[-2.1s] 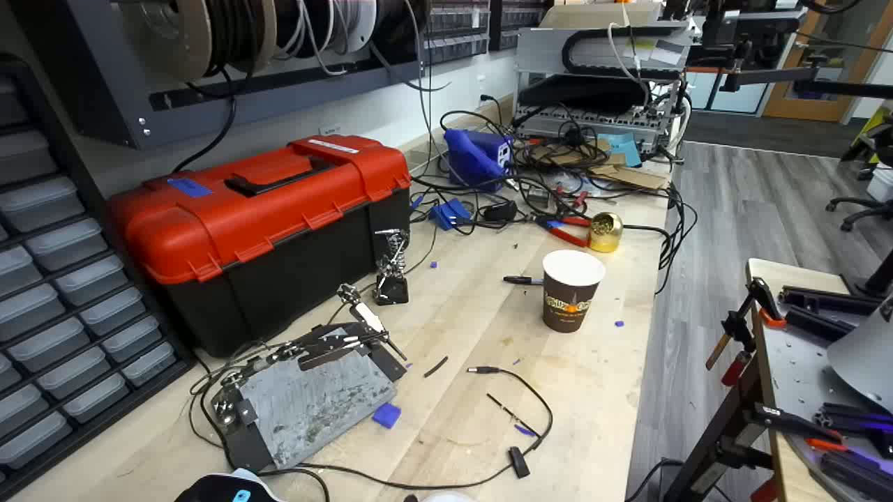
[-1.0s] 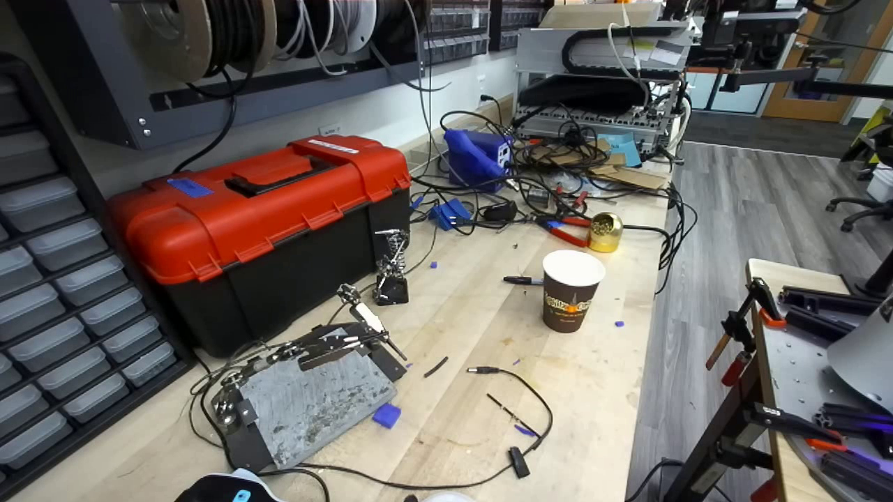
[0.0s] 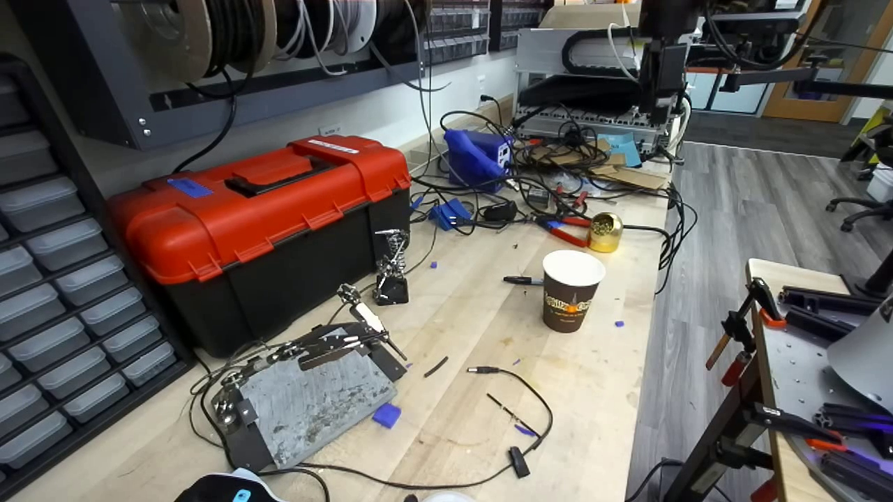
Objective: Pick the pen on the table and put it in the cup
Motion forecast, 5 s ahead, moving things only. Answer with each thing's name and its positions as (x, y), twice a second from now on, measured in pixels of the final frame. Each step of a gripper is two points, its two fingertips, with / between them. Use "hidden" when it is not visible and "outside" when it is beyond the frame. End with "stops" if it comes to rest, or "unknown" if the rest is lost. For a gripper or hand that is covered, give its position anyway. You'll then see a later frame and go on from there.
gripper: (644, 113)/(655, 123) (610, 151)/(621, 167) (596, 176)/(611, 195) (598, 205)/(619, 227) (600, 216)/(624, 239) (584, 218)/(607, 241) (562, 217)/(582, 241) (545, 219)/(563, 243) (530, 234)/(547, 259) (523, 241)/(539, 267) (524, 246)/(539, 271)

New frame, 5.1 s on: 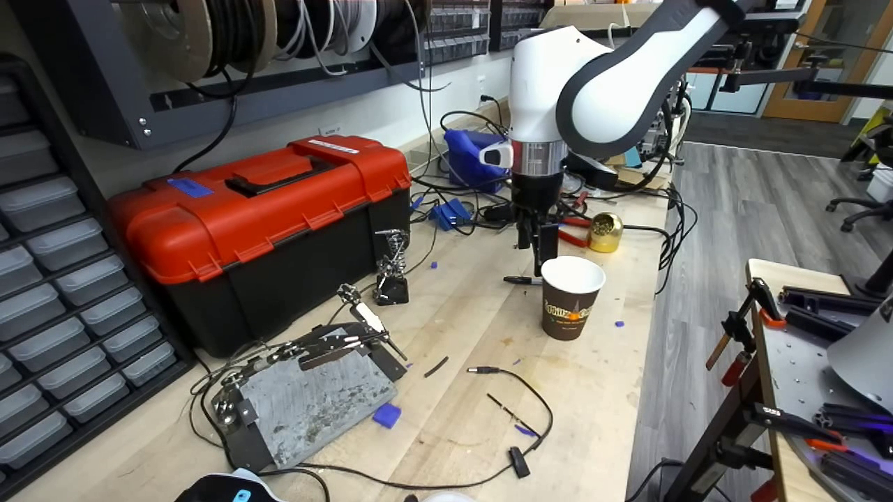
grey marker pen with black cap: (540, 282) (540, 282) (540, 282) (540, 282) (540, 282) (540, 282) (540, 279) (538, 271) (537, 262) (533, 250) (526, 231)
gripper: (524, 248)/(539, 273) (522, 252)/(538, 278) (519, 245)/(533, 270) (523, 249)/(537, 274) (530, 263)/(543, 288) (533, 271)/(545, 294) (532, 277)/(537, 288) (535, 279)/(536, 283) (534, 272)/(535, 275) (527, 248)/(528, 252) (517, 230)/(518, 234)

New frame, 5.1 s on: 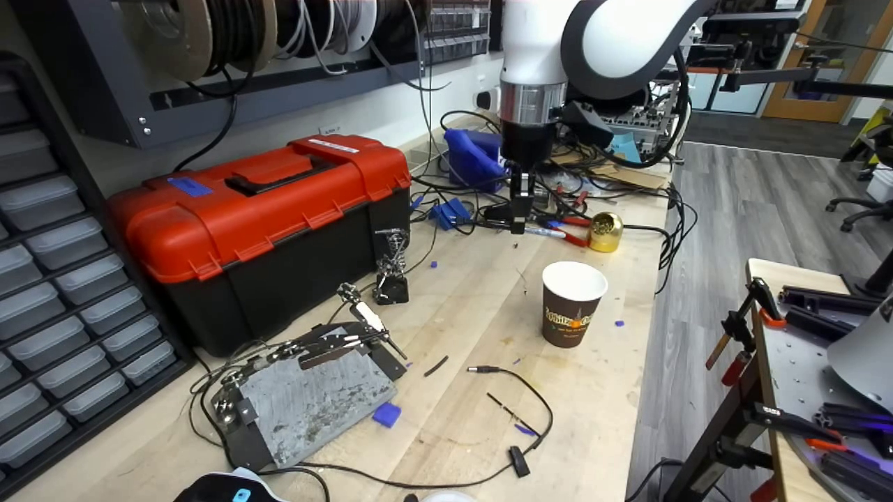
grey marker pen with black cap: (525, 229) (522, 221) (520, 219) (517, 237) (510, 243) (518, 244) (526, 245) (538, 247) (555, 252) (562, 250) (561, 247)
gripper: (516, 228)/(517, 232) (517, 208)/(517, 212) (511, 215)/(511, 220) (508, 235)/(508, 240) (501, 241)/(503, 246) (496, 238)/(499, 243) (507, 231)/(510, 236) (531, 245)/(535, 250) (548, 250)/(553, 255) (555, 247)/(560, 252) (555, 239)/(559, 244)

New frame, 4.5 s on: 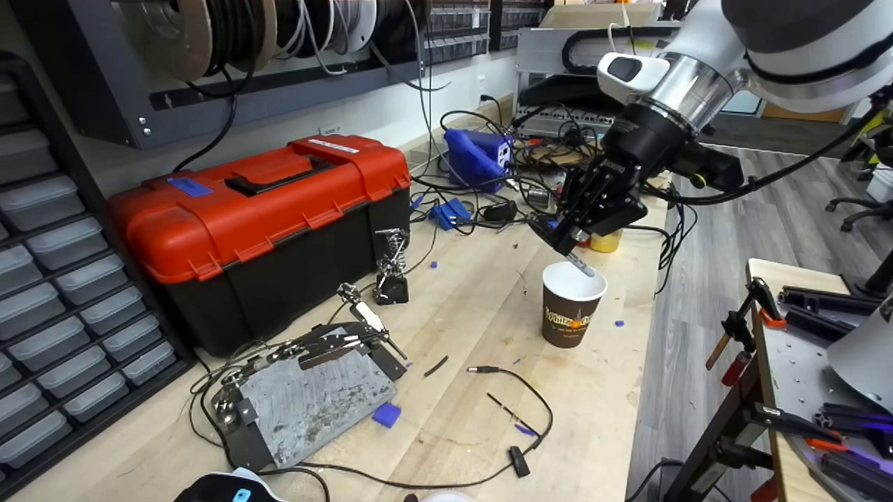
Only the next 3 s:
grey marker pen with black cap: (562, 250) (561, 247) (559, 250) (555, 262) (564, 310) stops
gripper: (555, 246)/(560, 251) (554, 239)/(559, 244) (551, 241)/(556, 246) (548, 257)/(554, 262) (545, 255)/(564, 274) (539, 239)/(566, 267) (538, 238)/(565, 266)

